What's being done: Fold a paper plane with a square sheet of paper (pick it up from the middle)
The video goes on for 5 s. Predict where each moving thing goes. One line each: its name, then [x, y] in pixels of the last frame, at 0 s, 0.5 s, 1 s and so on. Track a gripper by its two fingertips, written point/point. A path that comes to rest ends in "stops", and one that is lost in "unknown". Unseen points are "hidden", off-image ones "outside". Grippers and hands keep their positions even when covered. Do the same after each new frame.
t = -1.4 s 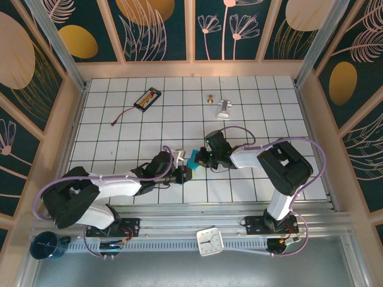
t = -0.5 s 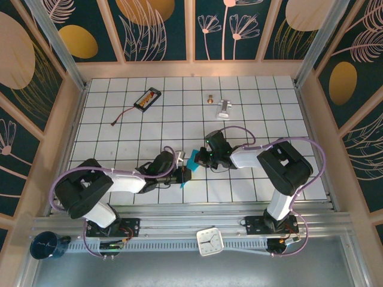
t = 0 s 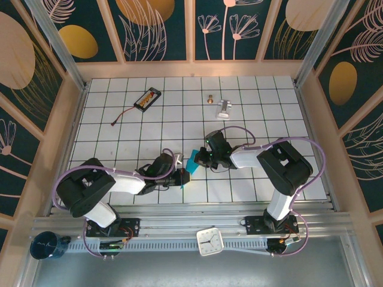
robot's left gripper: [190, 177]/[190, 177] [189, 177]/[189, 177] [188, 179]/[188, 179] [185, 182]/[185, 182] [184, 183]/[184, 183] [190, 178]/[190, 178] [188, 181]/[188, 181] stops
robot's right gripper: [196, 161]/[196, 161] [196, 161]/[196, 161] [196, 161]/[196, 161] [195, 161]/[195, 161] [194, 161]/[194, 161] [194, 161]/[194, 161] [194, 161]/[194, 161] [193, 160]/[194, 160] [190, 160]/[191, 160] [188, 172]/[188, 172] [189, 174]/[189, 174]

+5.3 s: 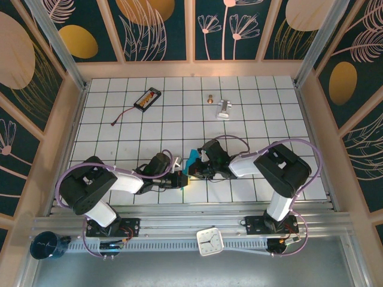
robot's left gripper: [188, 183]/[188, 183] [188, 183]/[188, 183] [188, 184]/[188, 184] [188, 183]/[188, 183] [188, 183]/[188, 183] [188, 181]/[190, 181] [194, 174]/[194, 174] [190, 179]/[190, 179] [184, 187]/[184, 187] [180, 190]/[180, 190] [163, 164]/[169, 162]
robot's right gripper: [189, 173]/[189, 173] [191, 166]/[191, 166] [195, 159]/[195, 159] [204, 146]/[204, 146] [199, 149]/[199, 149] [194, 161]/[194, 161] [194, 161]/[194, 161] [194, 161]/[194, 161] [194, 161]/[194, 161] [193, 161]/[194, 161] [190, 159]/[201, 160]

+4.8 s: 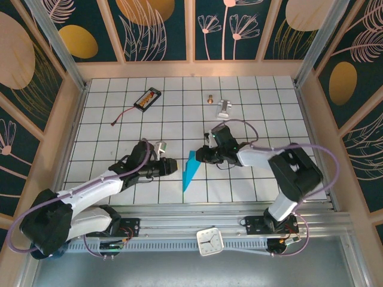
blue folded paper plane: [191, 168] [192, 168] [193, 169] [193, 169] [198, 170] [201, 168] [199, 166] [197, 164] [195, 164] [195, 166] [194, 167]
robot's left gripper: [173, 166]/[178, 166] [163, 164]/[169, 161] [164, 167]/[170, 163] [165, 169]/[171, 166] [166, 170]/[171, 167] [168, 167]/[173, 164] [184, 163]/[190, 160] [189, 160]/[195, 157] [191, 158]/[192, 158] [190, 161]/[190, 161] [190, 162]/[190, 162]
robot's right gripper: [196, 158]/[199, 158] [183, 163]/[199, 165] [191, 165]/[204, 166] [195, 164]/[203, 165] [199, 165]/[204, 166] [205, 162]/[205, 162] [200, 158]/[200, 158] [199, 160]/[199, 160] [199, 161]/[199, 161] [194, 161]/[200, 162] [194, 163]/[201, 164]

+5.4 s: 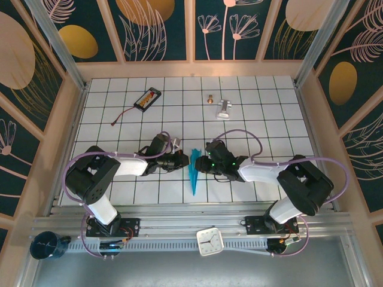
robot's left gripper: [189, 162]/[189, 162] [184, 161]/[184, 161] [182, 159]/[182, 159] [183, 160]/[184, 159] [180, 160]/[185, 157] [177, 159]/[183, 155] [168, 153]/[177, 149] [166, 158]/[175, 155] [178, 166]/[185, 162] [183, 161]/[189, 157] [186, 158]/[186, 158]
robot's right gripper: [197, 164]/[202, 165] [203, 162]/[203, 162] [205, 161]/[205, 161] [200, 160]/[203, 160] [199, 156]/[204, 158] [198, 154]/[205, 156] [188, 156]/[197, 156] [189, 161]/[194, 161] [200, 163]/[200, 163] stops

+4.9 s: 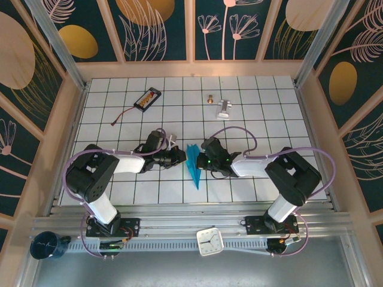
robot's left gripper: [187, 158]/[187, 158] [184, 156]/[184, 156] [183, 156]/[184, 156] [179, 158]/[184, 156] [177, 155]/[184, 151] [178, 157]/[185, 153] [186, 159]/[190, 157] [187, 154]/[187, 154] [184, 157]/[186, 156] [183, 157]/[187, 154] [173, 151]/[179, 147]
robot's right gripper: [199, 161]/[199, 161] [204, 162]/[204, 162] [201, 159]/[203, 160] [201, 156]/[205, 158] [200, 155]/[205, 157] [205, 157]/[205, 157] [205, 157]/[205, 157] [208, 159]/[208, 160] [208, 160]/[208, 160] [205, 157]/[209, 159] [209, 151]/[214, 153]

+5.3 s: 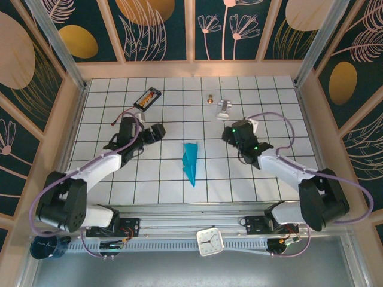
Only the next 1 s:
robot's left gripper: [149, 134]/[162, 129] [104, 138]/[125, 131] [98, 133]/[119, 128]
robot's right gripper: [228, 132]/[244, 138] [263, 134]/[283, 141] [265, 129]/[285, 135]

